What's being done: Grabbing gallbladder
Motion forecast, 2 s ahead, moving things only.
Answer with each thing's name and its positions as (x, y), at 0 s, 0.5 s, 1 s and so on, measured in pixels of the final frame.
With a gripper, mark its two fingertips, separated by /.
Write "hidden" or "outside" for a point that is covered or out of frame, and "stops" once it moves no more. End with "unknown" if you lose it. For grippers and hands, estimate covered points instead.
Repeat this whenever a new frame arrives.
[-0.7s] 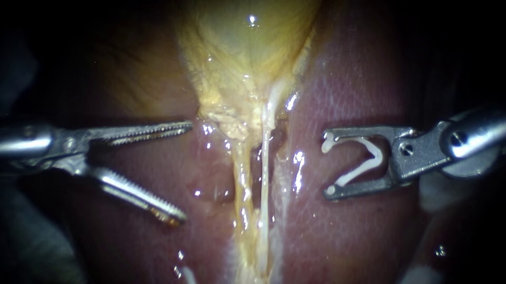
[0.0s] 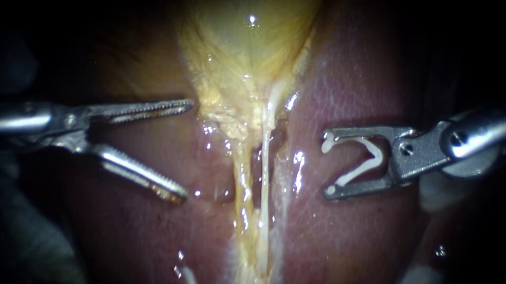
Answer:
left gripper: (194, 103)/(185, 197) (217, 86)/(214, 163) (235, 108)/(234, 135) (236, 110)/(233, 121) (225, 78)/(221, 91)

